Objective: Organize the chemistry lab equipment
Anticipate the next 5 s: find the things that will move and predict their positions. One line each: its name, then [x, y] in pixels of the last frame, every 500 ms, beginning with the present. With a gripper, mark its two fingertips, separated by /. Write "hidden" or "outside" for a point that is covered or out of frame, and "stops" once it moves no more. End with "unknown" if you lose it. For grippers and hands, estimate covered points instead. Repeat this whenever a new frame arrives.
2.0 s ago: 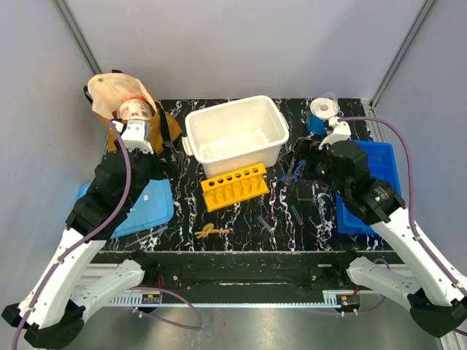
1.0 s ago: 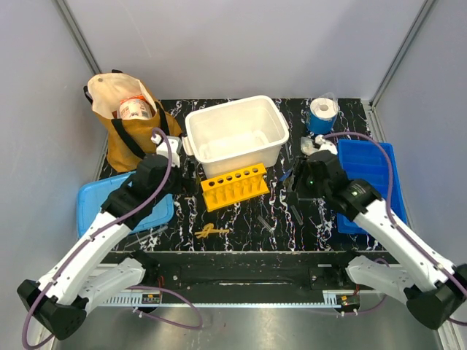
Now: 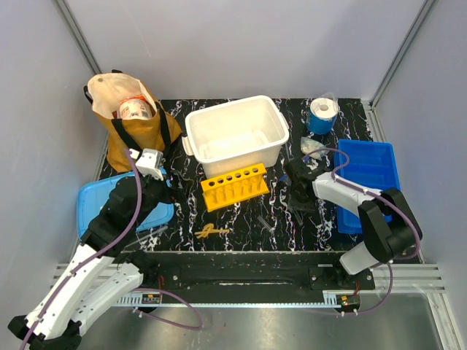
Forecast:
clear glass test tube: [296, 215] [295, 215] [285, 212] [273, 196] [263, 183] [262, 181] [262, 181] [262, 181] [259, 182] [248, 184] hidden
robot's left gripper: [168, 175]/[192, 180] [172, 176]/[194, 180] [186, 182]/[205, 188] [198, 180]/[214, 183] [236, 187]/[250, 193] [252, 183]/[262, 188] [254, 181]/[263, 185] [258, 180]/[265, 182] [261, 182]/[264, 183] [246, 181]/[249, 182] [203, 188]/[206, 189]
robot's right gripper: [294, 211]/[303, 213] [294, 211]/[298, 212] [286, 208]/[289, 209] [273, 199]/[275, 200] [266, 178]/[267, 180] [267, 174]/[267, 176] [267, 175]/[267, 177] [267, 176]/[267, 178] [267, 177]/[267, 179] [270, 171]/[274, 188] [280, 177]/[294, 190]

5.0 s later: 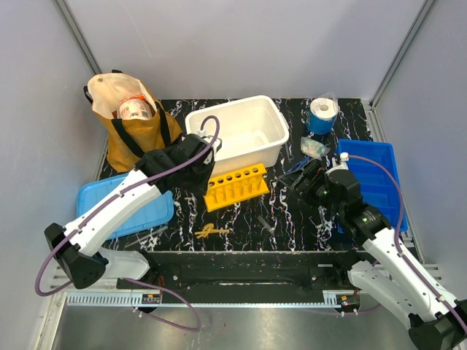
robot's left gripper: [202, 188]/[205, 189] [206, 195]/[208, 196] [209, 194]/[212, 196] [210, 196]/[213, 198] [209, 192]/[211, 193] [208, 188]/[211, 190] [208, 189]/[211, 190] [209, 190]/[211, 191] [209, 190]/[212, 192] [206, 187]/[217, 194] [204, 173]/[218, 180]

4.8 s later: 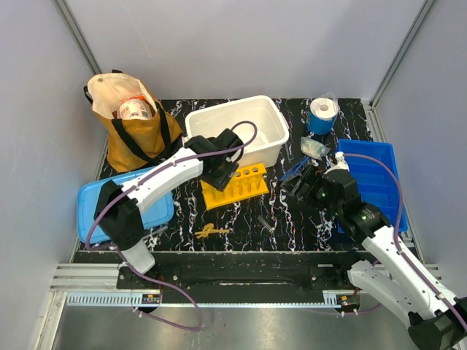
clear glass test tube: [266, 225] [266, 225] [266, 225] [266, 225] [266, 225] [266, 225] [249, 214] [240, 211] [239, 212] [239, 211] [246, 206]
robot's left gripper: [206, 180]/[218, 188] [187, 164]/[204, 168] [177, 176]/[194, 179] [180, 178]/[195, 182] [191, 178]/[204, 184] [201, 184]/[209, 196] [218, 189]/[221, 204] [234, 195]/[232, 209] [237, 203]/[234, 214] [236, 206]/[235, 212] [238, 206]/[237, 210]
robot's right gripper: [283, 184]/[301, 194] [275, 194]/[290, 198] [262, 206]/[275, 207] [261, 219]/[273, 218] [268, 229]/[276, 227] [269, 229]/[271, 228] [250, 222]/[252, 221] [242, 222]/[244, 221] [240, 224]/[242, 223] [240, 225]/[241, 224] [247, 207]/[252, 206]

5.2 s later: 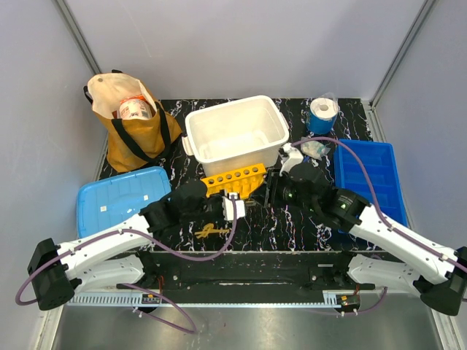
clear glass test tube: [248, 203] [249, 197] [251, 193] [251, 182] [239, 179] [228, 182] [223, 185] stops
robot's left gripper: [241, 203]/[241, 206] [247, 197]/[248, 200] [247, 196]/[249, 200] [218, 174]/[236, 196] [166, 167]/[191, 166] [153, 185]/[177, 176] [152, 184]/[175, 176] [152, 184]/[175, 176] [153, 184]/[177, 176] [157, 184]/[181, 177] [157, 183]/[180, 176]
robot's right gripper: [250, 195]/[257, 194] [250, 186]/[256, 186] [253, 185]/[255, 185] [254, 174]/[257, 174] [236, 171]/[239, 170] [223, 176]/[225, 175] [222, 181]/[224, 179] [222, 184]/[224, 183] [220, 187]/[226, 184] [224, 195]/[232, 192] [218, 227]/[229, 219]

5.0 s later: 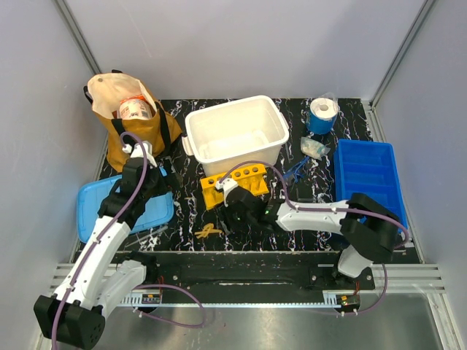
tan rubber tubing: [211, 231] [212, 231] [212, 230] [214, 210] [229, 153] [237, 122] [236, 135] [236, 148] stops
robot's left gripper: [157, 183]/[180, 177] [156, 183]/[180, 176] [156, 183]/[180, 176] [157, 184]/[180, 177] [157, 184]/[180, 177] [164, 184]/[186, 179] [168, 187]/[188, 182] [174, 193]/[191, 189] [188, 200]/[197, 199] [190, 213]/[197, 212] [193, 212]/[198, 212]
robot's right gripper: [219, 226]/[229, 218] [208, 230]/[221, 220] [209, 228]/[212, 226] [209, 214]/[209, 214] [235, 145]/[236, 144] [239, 119]/[240, 119] [236, 128]/[242, 126] [244, 121]/[252, 118] [263, 137]/[271, 135] [267, 144]/[274, 142] [269, 149]/[276, 147]

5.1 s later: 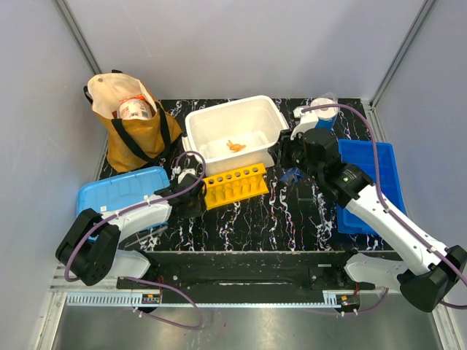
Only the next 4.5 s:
thin wire test tube brush: hidden hidden hidden hidden [210, 219] [217, 219] [227, 220] [226, 219] [236, 203] [276, 171]
robot's left gripper: [193, 212]/[198, 212] [193, 219]/[196, 219] [192, 218]/[197, 218] [196, 218]/[197, 218] [201, 227]/[202, 227] [216, 233]/[217, 233] [225, 231]/[225, 231] [226, 231]/[227, 231] [222, 224]/[236, 225] [207, 195]/[232, 203]
robot's right gripper: [270, 149]/[277, 147] [273, 150]/[280, 149] [276, 151]/[283, 150] [276, 154]/[283, 153] [268, 175]/[274, 174] [236, 210]/[242, 212] [228, 213]/[233, 217] [227, 216]/[228, 217] [231, 204]/[232, 204] [280, 150]/[280, 150]

